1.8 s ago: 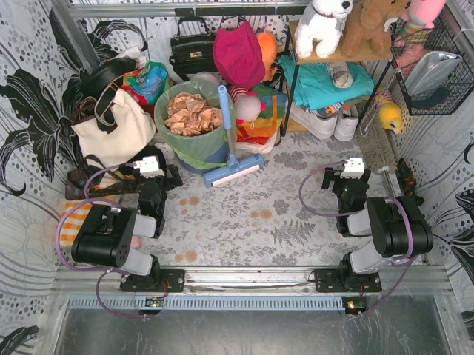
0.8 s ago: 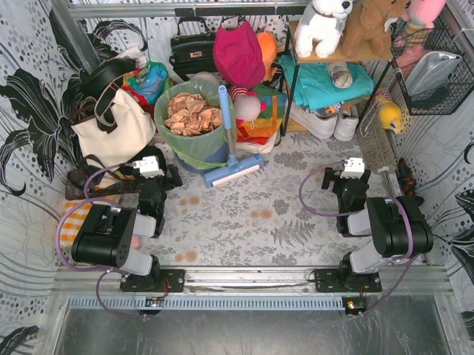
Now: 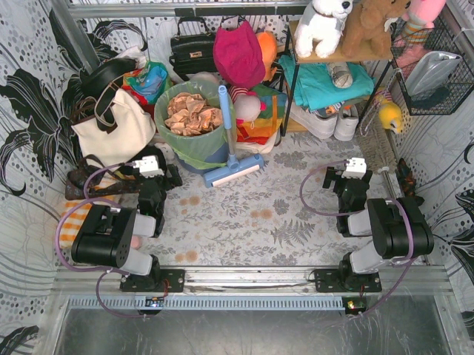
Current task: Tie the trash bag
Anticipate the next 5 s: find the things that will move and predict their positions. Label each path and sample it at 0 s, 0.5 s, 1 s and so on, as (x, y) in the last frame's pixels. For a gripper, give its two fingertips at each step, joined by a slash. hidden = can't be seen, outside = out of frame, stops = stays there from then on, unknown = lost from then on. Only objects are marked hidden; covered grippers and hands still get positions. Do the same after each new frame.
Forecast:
blue sponge mop: (231, 145) (231, 145) (231, 145) (231, 145) (231, 145) (231, 145) (235, 143) (284, 132) (331, 122) stops
robot's left gripper: (151, 169)/(175, 165) (144, 159)/(169, 154) (138, 157)/(165, 153) (143, 161)/(169, 158) stops
robot's right gripper: (331, 171)/(356, 173) (330, 162)/(355, 163) (309, 152)/(331, 144) (260, 142)/(280, 126) (225, 124)/(243, 108) (221, 117)/(231, 109) (226, 113)/(230, 110) (294, 90)/(299, 89) (336, 85)/(341, 84) (334, 87)/(339, 85) (344, 70)/(366, 65)

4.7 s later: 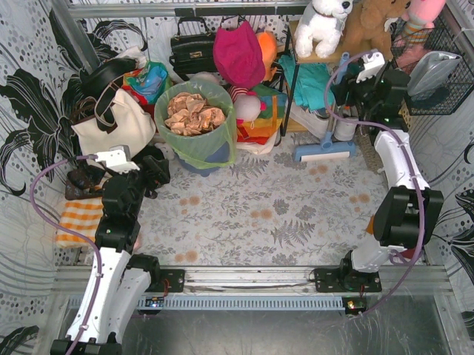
blue trash bin: (196, 129) (196, 129) (196, 129) (196, 129) (196, 129) (196, 129) (196, 129) (196, 130) (197, 131) (210, 143) (227, 163)
green trash bag of crumpled paper: (196, 124) (196, 124) (196, 124) (196, 124) (196, 124) (196, 124) (196, 124) (196, 125) (197, 126) (210, 139) (228, 161)
robot's left gripper: (141, 164)/(167, 159) (139, 164)/(165, 158) (134, 156)/(159, 146) (135, 163)/(159, 152) (135, 147)/(160, 135) (139, 112)/(165, 103) (150, 107)/(166, 104) (153, 108)/(160, 107) (154, 109)/(155, 108) (169, 132)/(170, 132) (191, 170)/(192, 170)
robot's right gripper: (333, 84)/(347, 79) (347, 72)/(371, 72) (263, 113)/(277, 118) (225, 108)/(236, 113) (225, 116)/(232, 119) (226, 117)/(231, 119) (226, 117)/(230, 119) (227, 118)/(229, 118) (229, 117)/(231, 118) (244, 128)/(245, 129) (267, 156)/(269, 156)

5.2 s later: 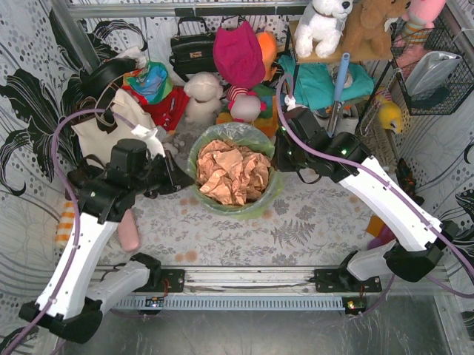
blue trash bin: (233, 171) (233, 173) (228, 170) (225, 165) (225, 165) (224, 165) (223, 165) (221, 166) (238, 186) stops
green trash bag of crumpled paper: (234, 170) (233, 172) (228, 167) (224, 157) (224, 157) (224, 157) (222, 157) (221, 159) (238, 181) stops
robot's left gripper: (194, 182)/(195, 182) (198, 190)/(199, 190) (196, 193)/(204, 191) (188, 181)/(199, 179) (175, 162)/(189, 159) (170, 147)/(185, 144) (173, 145)/(187, 143) (181, 151)/(184, 151) (198, 172)/(205, 171) (174, 172)/(189, 169) (178, 200)/(192, 195)
robot's right gripper: (272, 163)/(273, 163) (274, 168)/(274, 168) (255, 141)/(266, 140) (278, 121)/(303, 122) (285, 169)/(301, 176) (262, 172)/(272, 178) (259, 177)/(263, 179) (268, 171)/(268, 171) (279, 174)/(279, 174) (291, 179)/(291, 179) (285, 178)/(285, 178)

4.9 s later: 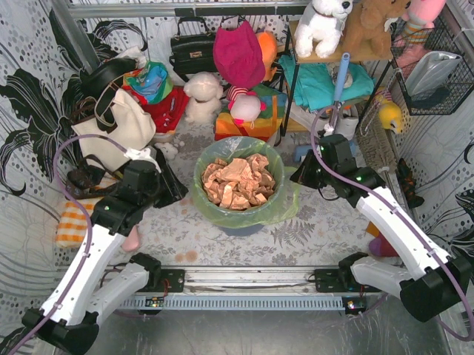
green trash bag of crumpled paper: (241, 183) (238, 181) (233, 180) (232, 179) (232, 179) (235, 178) (237, 178) (238, 176) stops
robot's left gripper: (174, 194)/(188, 189) (189, 196)/(200, 194) (196, 206)/(205, 205) (170, 199)/(181, 194) (183, 214)/(193, 207) (200, 215)/(206, 210) (206, 212)/(207, 211) (196, 201)/(196, 201) (186, 203)/(189, 201) (196, 215)/(204, 209) (204, 209)/(205, 205)
robot's right gripper: (291, 178)/(291, 178) (273, 163)/(273, 163) (255, 145)/(255, 145) (256, 149)/(256, 149) (259, 148)/(259, 148) (268, 149)/(268, 149) (277, 154)/(277, 154) (283, 156)/(283, 156) (287, 153)/(287, 153) (273, 146)/(273, 146) (272, 145)/(272, 145)

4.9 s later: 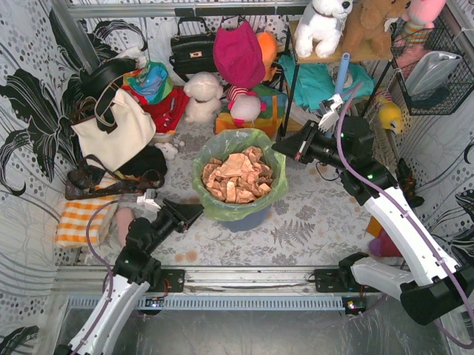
green trash bag of crumpled paper: (240, 175) (240, 175) (239, 175) (239, 175) (239, 175) (239, 175) (239, 174) (238, 173) (240, 171) (246, 170) (248, 166)
robot's left gripper: (204, 212)/(205, 207) (205, 207)/(205, 207) (192, 198)/(192, 198) (190, 199)/(195, 195) (200, 213)/(203, 208) (205, 208)/(205, 204) (203, 202)/(203, 202) (195, 195)/(195, 195) (200, 179)/(200, 179) (208, 158)/(208, 158) (205, 142)/(205, 142)
robot's right gripper: (272, 145)/(272, 145) (273, 145)/(273, 145) (274, 145)/(274, 145) (276, 144)/(276, 144) (276, 144)/(276, 144) (276, 144)/(276, 144) (275, 144)/(275, 144) (275, 143)/(275, 143) (275, 140)/(275, 140) (276, 129)/(276, 129) (278, 113)/(278, 113)

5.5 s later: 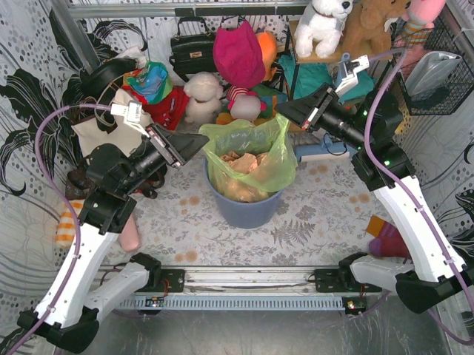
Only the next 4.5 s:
robot's left gripper: (203, 136)/(209, 137) (183, 143)/(196, 141) (210, 139)/(221, 137) (221, 121)/(221, 125) (196, 125)/(204, 124) (206, 155)/(211, 148) (215, 141)/(209, 137) (212, 124)/(202, 126) (208, 127)/(208, 126) (220, 124)/(225, 119)
robot's right gripper: (276, 105)/(276, 105) (277, 116)/(277, 116) (278, 119)/(278, 119) (278, 118)/(278, 118) (278, 120)/(278, 120) stops

